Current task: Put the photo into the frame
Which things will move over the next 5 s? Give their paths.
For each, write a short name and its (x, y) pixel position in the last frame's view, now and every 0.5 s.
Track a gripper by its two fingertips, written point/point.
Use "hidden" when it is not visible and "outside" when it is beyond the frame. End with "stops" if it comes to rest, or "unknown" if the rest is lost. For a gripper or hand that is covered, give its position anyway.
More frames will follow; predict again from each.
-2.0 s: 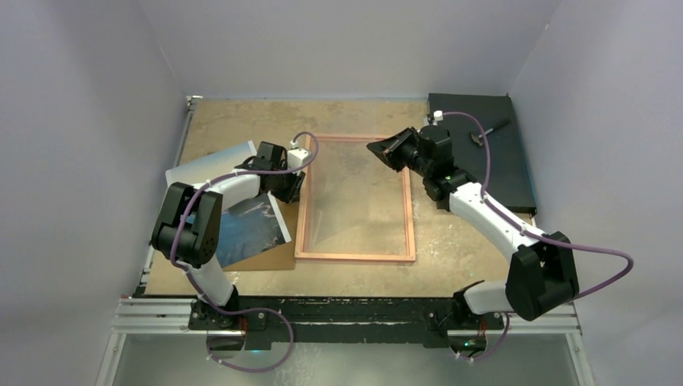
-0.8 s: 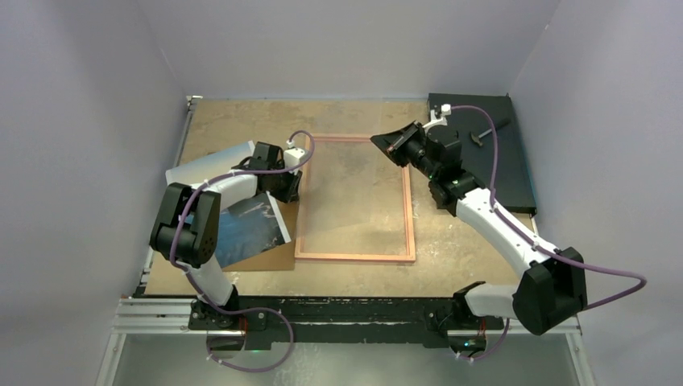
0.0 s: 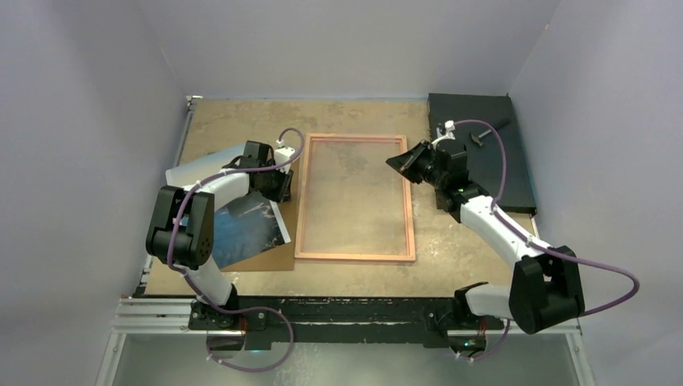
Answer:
robot's right gripper: (388, 160)/(388, 160) (391, 161)/(391, 161) (391, 162)/(392, 162) (392, 161)/(392, 161) (393, 166)/(393, 166) (392, 174)/(392, 174) (394, 174)/(394, 174) (383, 174)/(395, 181) (381, 176)/(403, 184) stops

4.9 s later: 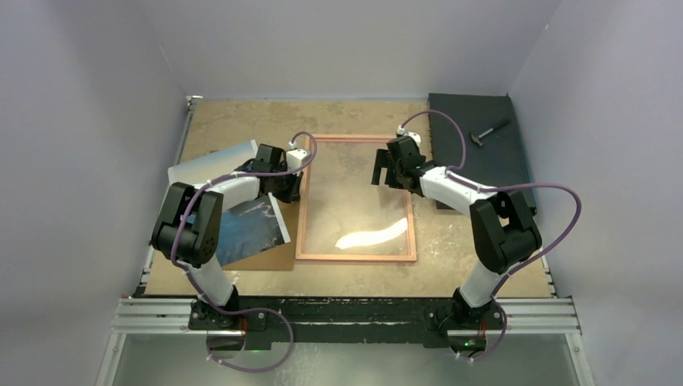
robot's right gripper: (376, 179)/(404, 182) (378, 178)/(407, 180) (377, 178)/(406, 181) (380, 179)/(408, 182) (378, 179)/(405, 183) (377, 177)/(403, 181) (377, 178)/(402, 181) (377, 182)/(402, 184) (377, 186)/(402, 186) (375, 192)/(402, 192) (384, 192)/(398, 192)

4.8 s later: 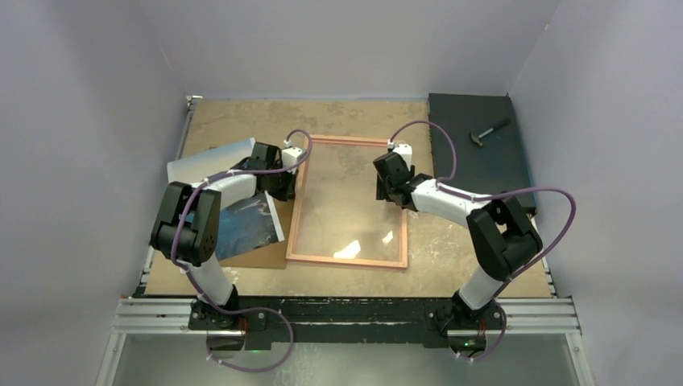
wooden picture frame: (350, 200) (350, 200) (350, 200) (350, 200) (350, 200) (350, 200) (353, 200) (350, 195) (345, 187) (341, 180) (339, 178)
clear plastic pane: (350, 200) (350, 200) (350, 200) (350, 200) (350, 200) (350, 200) (353, 200) (350, 195) (345, 187) (341, 180) (339, 178)
robot's right gripper: (383, 192)/(399, 192) (383, 193)/(389, 194) (394, 190)/(404, 192) (390, 192)/(396, 194) (384, 187)/(401, 192) (391, 186)/(415, 195) (384, 186)/(407, 195) (381, 153)/(396, 161) (372, 142)/(381, 146) (343, 174)/(351, 181) (349, 163)/(359, 170)

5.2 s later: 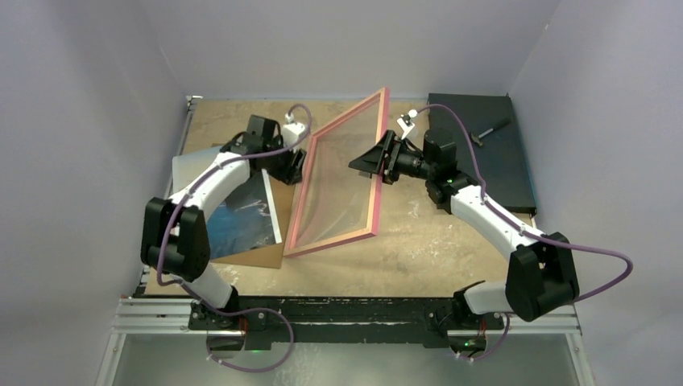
clear plastic pane: (339, 178) (334, 176) (330, 174) (327, 173) (326, 173) (326, 173) (328, 173) (331, 174) (329, 175) (326, 171) (324, 166)
robot's left gripper: (290, 172)/(302, 179) (326, 161)/(340, 187) (332, 168)/(349, 198) (321, 167)/(337, 191) (317, 169)/(327, 184) (316, 183)/(319, 189) (312, 180)/(313, 181) (308, 177)/(309, 178) (310, 176)/(311, 177) (312, 170)/(313, 172) (304, 141)/(306, 142)
robot's right gripper: (350, 164)/(359, 172) (344, 150)/(352, 160) (333, 145)/(341, 154) (333, 147)/(340, 155) (332, 146)/(341, 155) (332, 145)/(341, 155) (344, 147)/(356, 159) (366, 162)/(376, 171) (366, 170)/(379, 181) (368, 174)/(378, 184) (382, 191)/(385, 193)

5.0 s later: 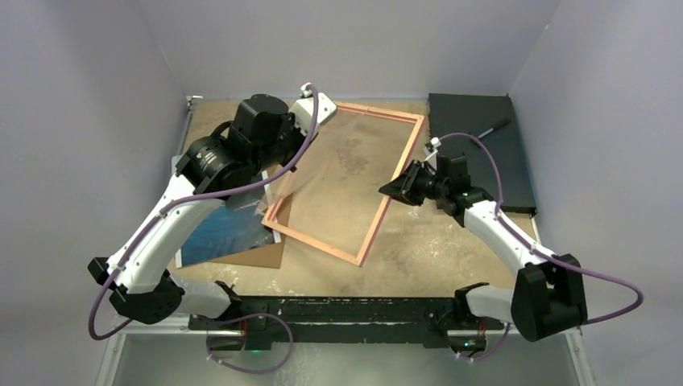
wooden picture frame: (343, 176) (343, 180) (345, 185) (345, 189) (344, 190) (344, 190) (344, 190) (344, 189) (344, 191) (344, 193) (338, 184)
clear plastic pane: (324, 166) (331, 174) (339, 182) (344, 189) (344, 190) stops
robot's left gripper: (305, 141)/(306, 142) (298, 133)/(300, 135) (310, 181)/(319, 196) (300, 226)/(299, 252) (288, 233)/(284, 253) (288, 229)/(287, 237) (284, 238)/(282, 252) (284, 236)/(284, 238) (286, 223)/(286, 224) (290, 213)/(290, 215) (271, 179)/(276, 186)
robot's right gripper: (382, 191)/(385, 193) (389, 197)/(394, 200) (392, 200)/(397, 202) (391, 200)/(396, 203) (389, 200)/(395, 203) (389, 201)/(394, 203) (388, 201)/(394, 203) (389, 201)/(394, 203) (389, 201)/(394, 203) (389, 200)/(395, 202) (388, 192)/(393, 194)

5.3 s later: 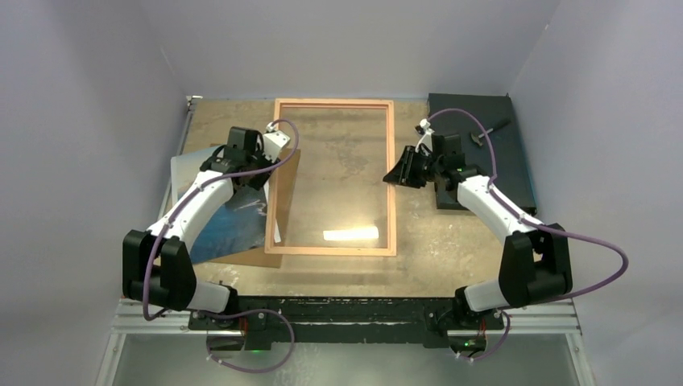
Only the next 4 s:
wooden picture frame: (333, 176) (342, 168) (395, 140) (431, 129) (465, 131) (471, 137) (468, 143) (458, 149) (452, 154)
robot's left gripper: (255, 173)/(264, 180) (250, 174)/(260, 180) (272, 193)/(288, 207) (277, 194)/(292, 207) (275, 190)/(289, 202) (265, 179)/(287, 193) (271, 188)/(293, 199) stops
robot's right gripper: (385, 179)/(390, 180) (391, 171)/(396, 173) (441, 151)/(446, 154) (471, 143)/(478, 147) (504, 149)/(511, 152) (518, 154)/(526, 158) (509, 159)/(516, 163) (500, 160)/(507, 163) (495, 163)/(502, 166)

